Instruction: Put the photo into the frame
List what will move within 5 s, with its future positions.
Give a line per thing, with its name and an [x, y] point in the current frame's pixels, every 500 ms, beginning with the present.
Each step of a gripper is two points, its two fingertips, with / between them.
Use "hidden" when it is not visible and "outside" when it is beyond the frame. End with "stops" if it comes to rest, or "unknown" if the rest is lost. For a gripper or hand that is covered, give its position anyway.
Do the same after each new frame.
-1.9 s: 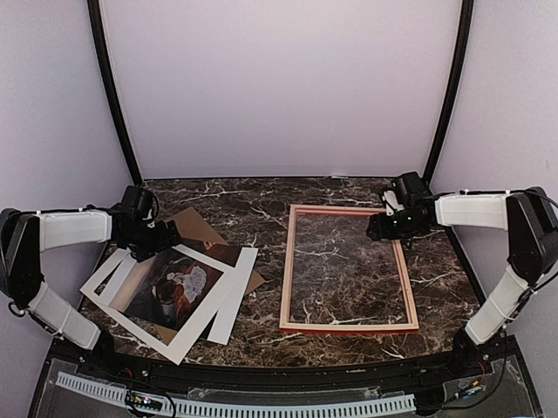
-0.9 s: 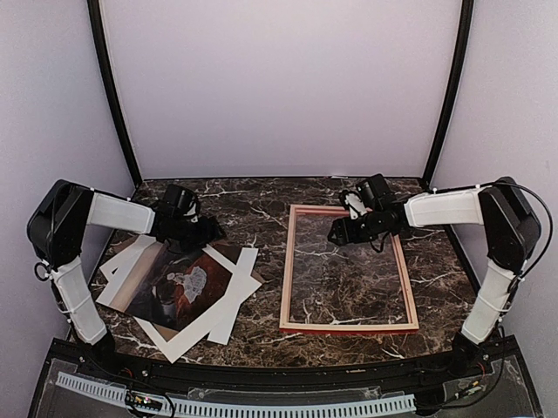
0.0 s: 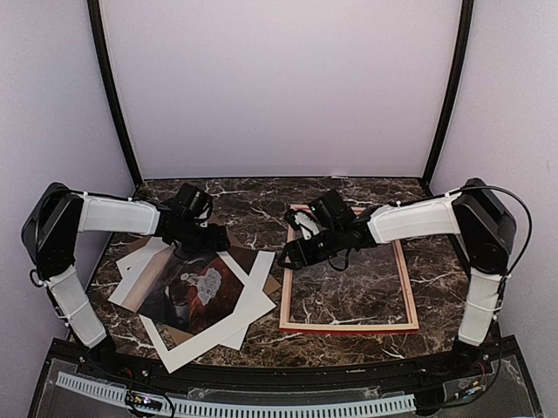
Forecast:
white mat board: [192, 286] [192, 286] [192, 286] [191, 287] [188, 288] [186, 288] [184, 288] [182, 287] [174, 282] [166, 277] [154, 271]
robot's left gripper: [207, 248]/[230, 245] [166, 251]/[193, 246] [165, 273]/[190, 266] [167, 283]/[191, 276] [169, 283]/[193, 275] [170, 282]/[194, 274] [172, 281]/[195, 273] [173, 280]/[196, 272] [173, 280]/[196, 272] [156, 254]/[183, 247] [138, 224]/[168, 218]
robot's right gripper: [279, 265]/[297, 259] [254, 290]/[269, 284] [260, 302]/[274, 297] [255, 303]/[268, 301] [257, 306]/[263, 306] [258, 307]/[261, 308] [250, 304]/[255, 305] [248, 300]/[254, 302] [248, 299]/[253, 301] [230, 284]/[231, 284] [208, 276]/[208, 276]

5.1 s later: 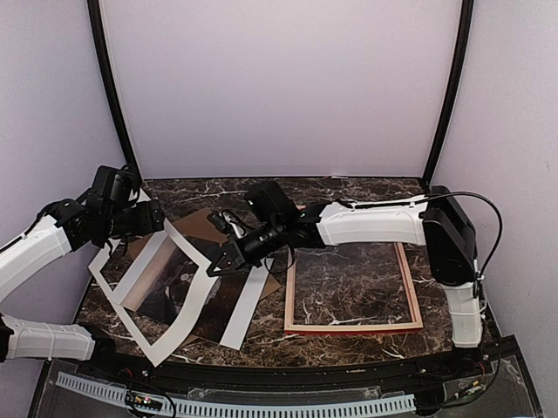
white mat board: [153, 270] [178, 258] [174, 250] [165, 245] [144, 246] [201, 240] [243, 248] [281, 238] [328, 246] [336, 240] [338, 232]
robot's left gripper: [133, 221]/[163, 215] [131, 214]/[161, 208] [134, 216]/[165, 210] [127, 202]/[158, 196] [106, 166]/[139, 157] [116, 169]/[149, 160] [146, 209]/[176, 201] [171, 220]/[201, 215] [178, 221]/[208, 217] stops
robot's right gripper: [209, 276]/[209, 276] [233, 253]/[234, 253] [237, 242]/[238, 242] [204, 226]/[204, 226] [175, 229]/[176, 229] [251, 230]/[251, 230] [309, 263]/[309, 263] [336, 259]/[337, 259] [392, 274]/[392, 275] [391, 270]/[392, 271] [395, 236]/[396, 236]

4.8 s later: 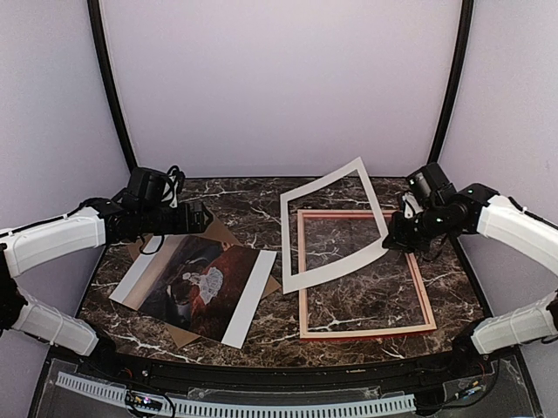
white mat board: [330, 226] [348, 239] [357, 253] [360, 264] [362, 267] [362, 268] [360, 269] [360, 269] [359, 265] [359, 261] [355, 242]
robot's left gripper: [182, 221]/[212, 218] [183, 221]/[212, 218] [183, 221]/[213, 218] [184, 222]/[214, 219] [184, 222]/[214, 219] [184, 222]/[214, 220] [184, 222]/[214, 220] [184, 222]/[214, 220] [184, 222]/[214, 219] [184, 222]/[214, 220] [221, 239]/[249, 240]
robot's right gripper: [385, 245]/[385, 246] [411, 246]/[412, 246] [416, 271]/[417, 271] [421, 282]/[422, 282] [423, 287]/[424, 287] [422, 289]/[423, 289] [418, 291]/[419, 292] [412, 295]/[421, 296] [409, 288]/[424, 290] [414, 287]/[422, 288] [407, 263]/[408, 263]

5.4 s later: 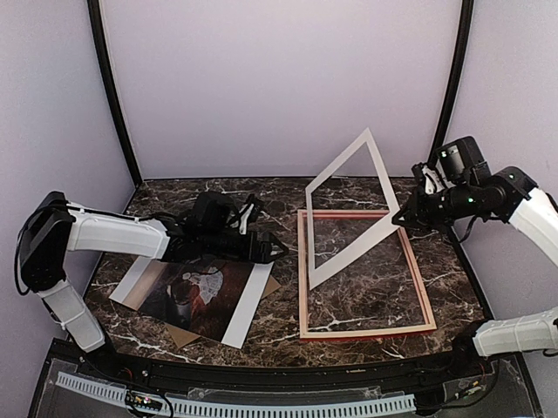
white mat board: [348, 210] [346, 213] [343, 213] [343, 212] [339, 217] [335, 224] [335, 233] [336, 243] [343, 244] [351, 244] [360, 250]
robot's left gripper: [263, 252]/[287, 252] [297, 258]/[319, 268] [325, 249]/[340, 279] [323, 255]/[335, 284] [319, 266]/[325, 283] [317, 269]/[322, 285] [314, 284]/[319, 300] [315, 293]/[320, 310] [315, 293]/[320, 310] [313, 289]/[321, 315] [309, 253]/[325, 291]
robot's right gripper: [394, 221]/[394, 221] [383, 205]/[383, 206] [381, 208]/[381, 209] [381, 213]/[382, 213] [382, 227]/[383, 227] [377, 239]/[387, 244] [377, 232]/[393, 243] [371, 227]/[386, 239] [371, 221]/[375, 225] [381, 223]/[381, 223] [402, 240]/[403, 240]

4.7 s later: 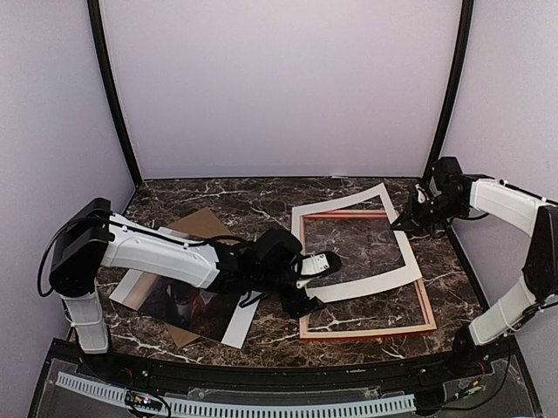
white mat board: [354, 244] [361, 253] [365, 263] [366, 267] [366, 269] [364, 269] [363, 268] [359, 232] [344, 184] [266, 181] [241, 243]
robot's left gripper: [314, 277]/[325, 307] [305, 244]/[322, 282] [291, 237]/[312, 271] [272, 223]/[298, 251] [271, 222]/[297, 249] [269, 220]/[296, 247] [269, 221]/[296, 248] [264, 218]/[293, 243] [231, 192]/[265, 204] [173, 158]/[209, 158] [168, 159]/[204, 159]
robot's right gripper: [392, 228]/[392, 228] [406, 241]/[406, 241] [409, 246]/[410, 246] [408, 253]/[408, 254] [409, 255]/[410, 256] [406, 250]/[407, 250] [404, 251]/[404, 252] [399, 235]/[400, 235] [356, 144]/[356, 144] [284, 141]/[284, 142] [277, 219]/[278, 220]

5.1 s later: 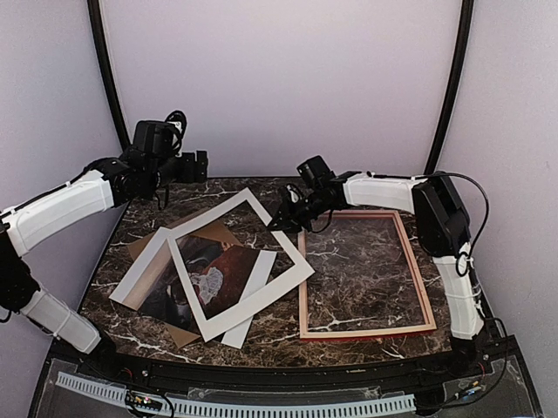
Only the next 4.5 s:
white mat board: [235, 260] [229, 272] stops
robot's left gripper: [171, 161]/[206, 161] [207, 182]/[238, 181] [259, 196]/[285, 200] [265, 199]/[290, 205] [267, 204]/[291, 212] [273, 203]/[295, 215] [274, 215]/[292, 229] [282, 227]/[298, 239] [286, 231]/[299, 240] [289, 233]/[295, 237]
robot's right gripper: [268, 229]/[272, 231] [296, 220]/[320, 228] [376, 218]/[401, 227] [399, 238]/[415, 242] [406, 243]/[413, 244] [404, 238]/[408, 238] [396, 234]/[400, 233] [376, 233]/[379, 232] [371, 232]/[374, 231] [371, 232]/[374, 231]

